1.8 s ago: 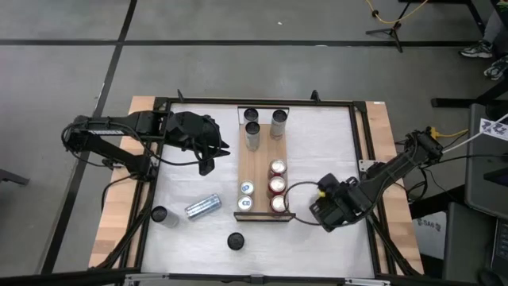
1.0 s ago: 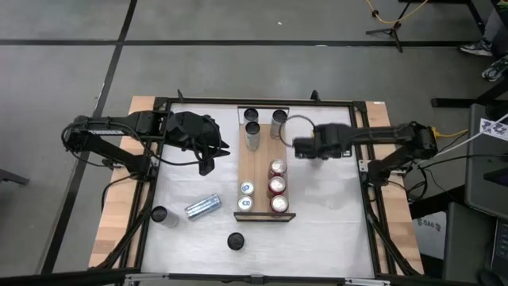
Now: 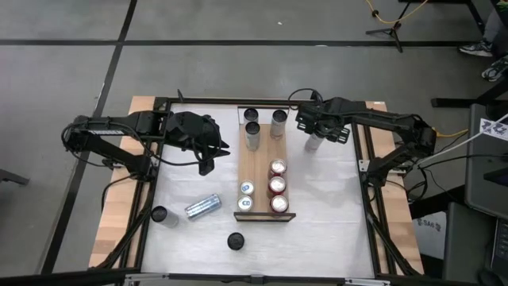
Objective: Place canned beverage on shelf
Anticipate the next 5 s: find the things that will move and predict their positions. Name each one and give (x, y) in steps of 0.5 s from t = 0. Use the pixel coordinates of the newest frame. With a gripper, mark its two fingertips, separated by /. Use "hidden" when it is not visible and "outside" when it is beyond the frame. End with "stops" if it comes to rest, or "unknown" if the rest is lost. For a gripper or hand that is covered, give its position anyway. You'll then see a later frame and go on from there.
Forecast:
robot's right gripper: (313, 132)/(325, 137) (311, 132)/(326, 137) (311, 132)/(326, 137) (317, 125)/(332, 130) (322, 132)/(335, 125) (323, 134)/(334, 124) (322, 137)/(332, 119) (320, 136)/(325, 115) (318, 142)/(315, 121) (322, 140)/(319, 120) (322, 145)/(319, 126)

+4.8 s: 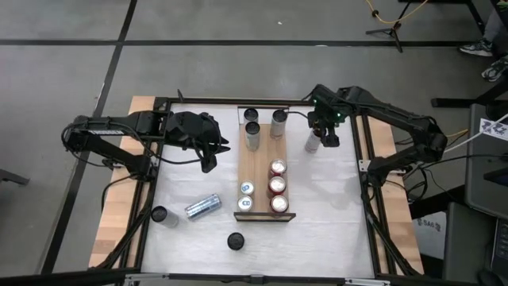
gray bottle with black cap: (314, 139) (314, 139) (314, 139) (314, 138) (314, 133) (304, 134) (292, 136) (279, 139) stops
robot's right gripper: (320, 141)/(318, 122) (323, 149)/(320, 131) (316, 144)/(314, 126) (318, 141)/(317, 129) (321, 135)/(320, 122) (301, 139)/(302, 126) (289, 141)/(290, 128) (283, 140)/(284, 127) stops

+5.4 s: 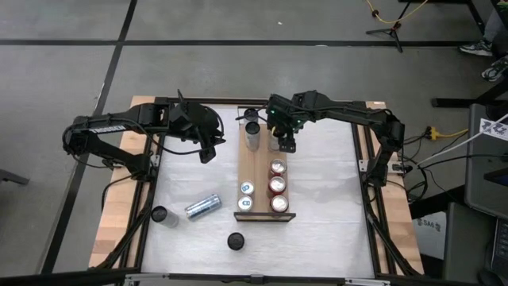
robot's left gripper: (224, 135)/(225, 140) (224, 135)/(225, 140) (224, 135)/(225, 140) (224, 135)/(225, 140) (224, 136)/(225, 141) (224, 140)/(226, 147) (220, 139)/(224, 150) (207, 166)/(211, 176) (203, 186)/(208, 195) (198, 197)/(202, 207) (199, 202)/(202, 212)
robot's right gripper: (280, 142)/(281, 128) (281, 140)/(284, 126) (280, 140)/(285, 127) (280, 135)/(286, 122) (286, 138)/(292, 124) (290, 138)/(296, 123) stops

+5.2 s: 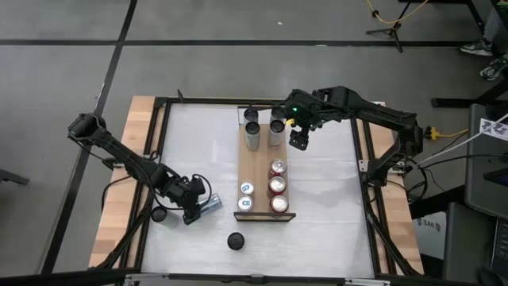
robot's left gripper: (198, 203)/(201, 213) (194, 204)/(198, 214) (199, 199)/(203, 209) (201, 202)/(205, 212) (207, 204)/(209, 215) (211, 205)/(213, 216) (211, 204)/(213, 217) (210, 205)/(212, 219) (207, 205)/(209, 219) (199, 205)/(201, 215) (195, 207)/(200, 215)

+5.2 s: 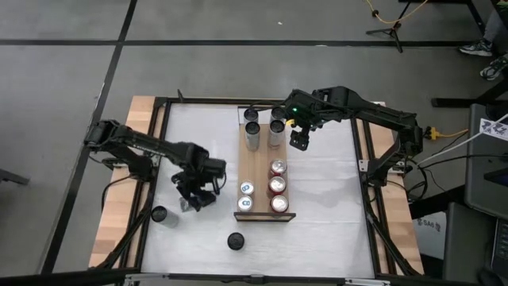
silver and blue can: (195, 201) (193, 194) (185, 197) stops
robot's left gripper: (190, 204)/(197, 210) (189, 200)/(200, 201) (177, 205)/(189, 205) (171, 207)/(185, 207) (171, 207)/(185, 207) (172, 206)/(185, 206) (170, 206)/(189, 206) (169, 205)/(189, 206) (175, 201)/(194, 202) (183, 190)/(201, 191) (196, 158)/(211, 166)

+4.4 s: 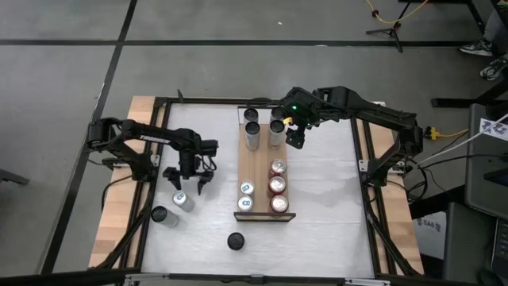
robot's left gripper: (181, 193)/(199, 195) (194, 164)/(210, 169) (202, 156)/(206, 172) (192, 169)/(186, 189) (190, 183)/(182, 204) (184, 188)/(176, 208) stops

